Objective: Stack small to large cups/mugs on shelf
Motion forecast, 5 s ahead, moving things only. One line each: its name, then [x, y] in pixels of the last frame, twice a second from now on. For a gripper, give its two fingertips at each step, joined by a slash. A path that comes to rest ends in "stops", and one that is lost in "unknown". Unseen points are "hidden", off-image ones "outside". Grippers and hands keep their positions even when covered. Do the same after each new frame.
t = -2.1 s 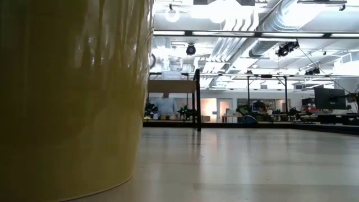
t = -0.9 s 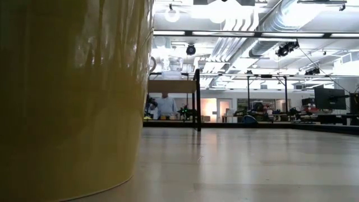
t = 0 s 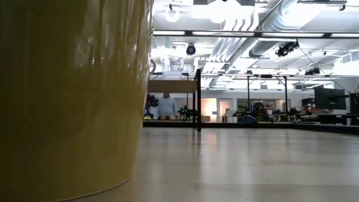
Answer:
robot's left gripper: [132, 55]/[132, 55] [133, 54]/[134, 54] [135, 54]/[137, 53] [136, 54]/[138, 52] [132, 40]/[134, 38] [118, 13]/[119, 6] outside outside outside [103, 25]/[89, 14] [103, 39]/[85, 28]
robot's right gripper: outside/[223, 0] outside/[223, 0] outside outside outside outside outside outside outside outside outside

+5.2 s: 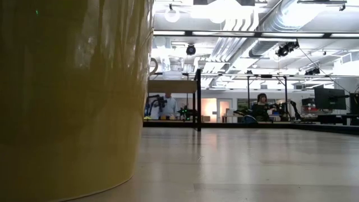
large yellow mug: [59, 79] [75, 74] [91, 69] [108, 65] [123, 66] [139, 68] [122, 69] [76, 70] hidden hidden hidden
robot's left gripper: [100, 42]/[82, 31] [96, 49]/[76, 37] [100, 47]/[80, 35] [98, 44]/[87, 38] [104, 48]/[98, 44] [122, 45]/[118, 42] [110, 46]/[105, 42] [104, 47]/[102, 46] [96, 48]/[95, 48] [68, 69]/[65, 68] [76, 56]/[72, 53]

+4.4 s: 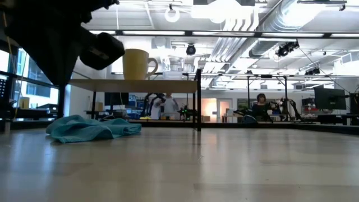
robot's left gripper: [67, 72]/[66, 72] [77, 66]/[72, 64] [26, 22]/[21, 17] outside outside outside outside outside outside outside outside
robot's right gripper: outside outside outside [208, 4]/[200, 19] [204, 4]/[196, 19] [204, 5]/[196, 20] [203, 4]/[195, 19] [203, 1]/[195, 17] stops

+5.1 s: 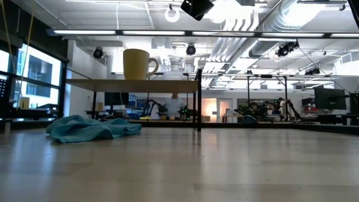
large yellow mug: hidden hidden hidden hidden hidden hidden hidden hidden [4, 93] [1, 89] [0, 80]
robot's right gripper: [205, 1]/[194, 16] [205, 8]/[194, 21] [205, 11]/[194, 23] [205, 11]/[195, 23] [207, 11]/[196, 24] [207, 11]/[197, 24] [206, 14]/[196, 26] [204, 16]/[195, 27] [204, 16]/[195, 27] stops

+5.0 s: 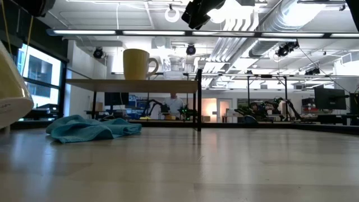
large yellow mug: [0, 80] [0, 61] hidden hidden [0, 81] [0, 88] [0, 94] [0, 95] [5, 96] [13, 84] [36, 61]
robot's left gripper: outside outside outside outside outside outside outside outside [0, 57]/outside [13, 49]/[12, 49] [12, 26]/[11, 26]

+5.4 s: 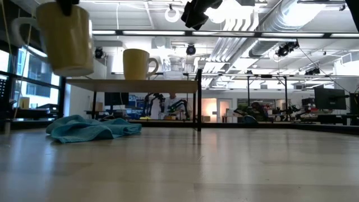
large yellow mug: [62, 40] [79, 41] [96, 42] [103, 44] [104, 46] [102, 44] [100, 45] [99, 48] [98, 52] [99, 56] [100, 59]
robot's left gripper: [66, 8]/[66, 8] [91, 19]/[91, 19] [102, 19]/[102, 19] [107, 20]/[107, 20] [107, 23]/[107, 23] [104, 18]/[104, 18] [97, 27]/[97, 27] [90, 28]/[90, 28] [96, 30]/[96, 30] [105, 38]/[105, 38] [105, 41]/[105, 41]
robot's right gripper: [196, 13]/[189, 25] outside outside outside/[191, 2] outside/[193, 5] outside/[196, 6] outside/[196, 6] outside/[191, 2] stops

